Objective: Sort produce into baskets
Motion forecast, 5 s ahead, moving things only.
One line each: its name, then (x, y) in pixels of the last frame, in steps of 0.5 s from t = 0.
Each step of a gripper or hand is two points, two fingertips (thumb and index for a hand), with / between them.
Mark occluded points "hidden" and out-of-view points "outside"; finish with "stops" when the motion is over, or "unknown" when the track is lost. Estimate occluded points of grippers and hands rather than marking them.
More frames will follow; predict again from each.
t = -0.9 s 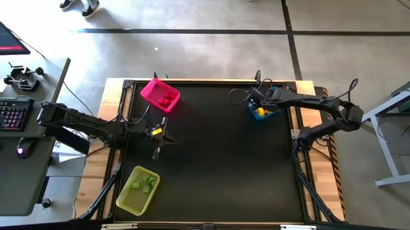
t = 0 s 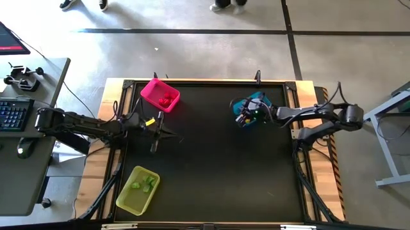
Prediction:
blue basket with lemons: (252, 109) (253, 109) (253, 109) (254, 108) (258, 103) stops
left gripper: (177, 136)/(177, 134) (176, 134)/(177, 132) (178, 128)/(178, 127) (179, 128)/(179, 127) (178, 128)/(178, 127) (177, 128)/(177, 127) (176, 125)/(176, 124) (173, 119)/(173, 118) (168, 119)/(168, 118) (164, 117)/(164, 115) (163, 115)/(162, 114)
right gripper: (236, 116)/(237, 113) (239, 116)/(240, 113) (240, 115)/(241, 112) (233, 121)/(234, 119) (240, 114)/(240, 112) (234, 112)/(235, 111) (238, 118)/(238, 117) (247, 120)/(248, 119) (253, 119)/(253, 118) (258, 117)/(258, 116) (261, 113)/(261, 112)
passer-by's hand: outside outside outside outside (122, 5)/(120, 9) (84, 15)/(88, 19) (60, 2)/(62, 10) outside outside outside outside

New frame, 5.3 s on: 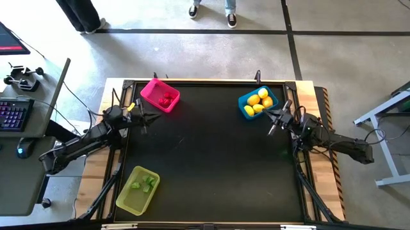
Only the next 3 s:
operator's hand: outside outside outside outside (1, 161)/(12, 150) (4, 157)/(15, 145) (7, 154)/(17, 140)

